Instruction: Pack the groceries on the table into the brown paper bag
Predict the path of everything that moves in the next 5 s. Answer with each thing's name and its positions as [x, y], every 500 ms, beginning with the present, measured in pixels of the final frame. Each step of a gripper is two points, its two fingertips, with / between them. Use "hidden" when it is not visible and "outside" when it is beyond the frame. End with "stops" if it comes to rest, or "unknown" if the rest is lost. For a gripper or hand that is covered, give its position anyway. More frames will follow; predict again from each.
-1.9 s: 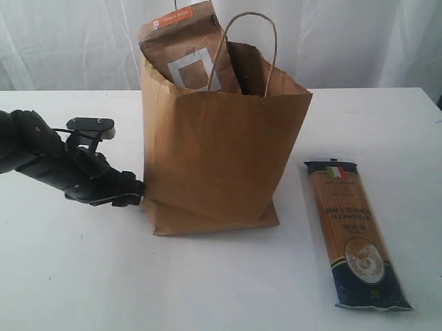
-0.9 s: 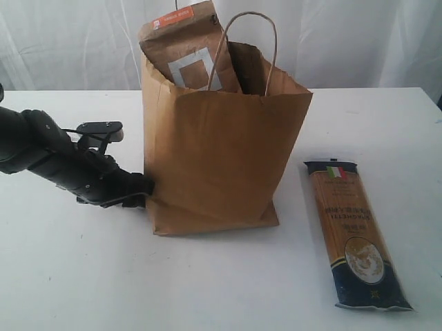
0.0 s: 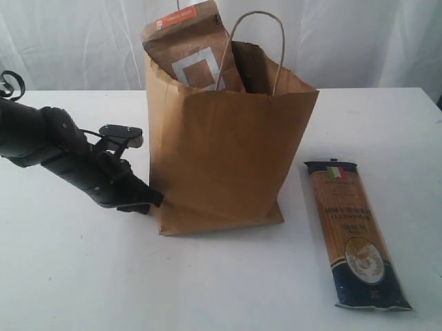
robot's left gripper: [133, 209]/[144, 212] [125, 166]/[134, 169] [104, 76]/[113, 77] [156, 2]/[164, 3] [185, 60]/[209, 64] [192, 37]/[223, 40] outside [17, 90]/[20, 91] [14, 92]/[17, 93] outside outside

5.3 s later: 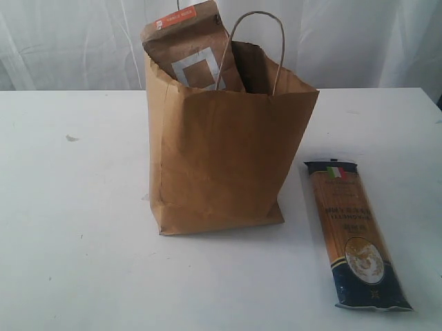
spaghetti packet: [356, 234] [356, 234] [356, 234] [356, 234] [356, 234] [356, 234] [361, 223] [366, 212] [378, 165] [399, 63] [351, 4]
robot's right gripper: outside outside outside [378, 191]/outside [330, 180]/[381, 169] [319, 190]/[363, 180] [312, 202]/[355, 195] [320, 197]/[349, 191] [347, 123]/[371, 118] outside outside

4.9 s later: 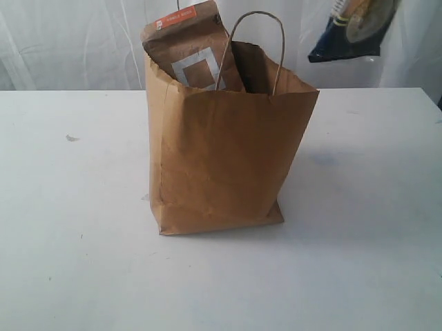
spaghetti packet: [367, 3] [286, 7] [246, 36] [248, 83] [242, 101] [229, 104] [223, 107] stops
robot's right gripper: outside outside outside [222, 11]/[248, 2] [219, 62]/[241, 52] [209, 86]/[248, 66] [208, 42]/[251, 21] outside [345, 9]/[345, 9] [363, 31]/[363, 32] outside

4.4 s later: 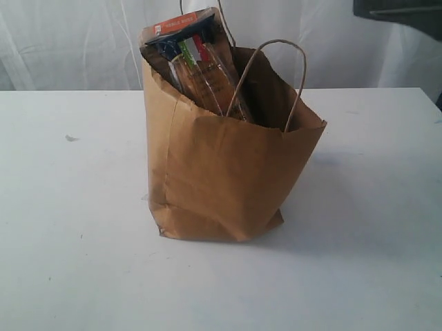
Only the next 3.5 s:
robot's right gripper: [359, 0]/[359, 0] outside outside outside stops

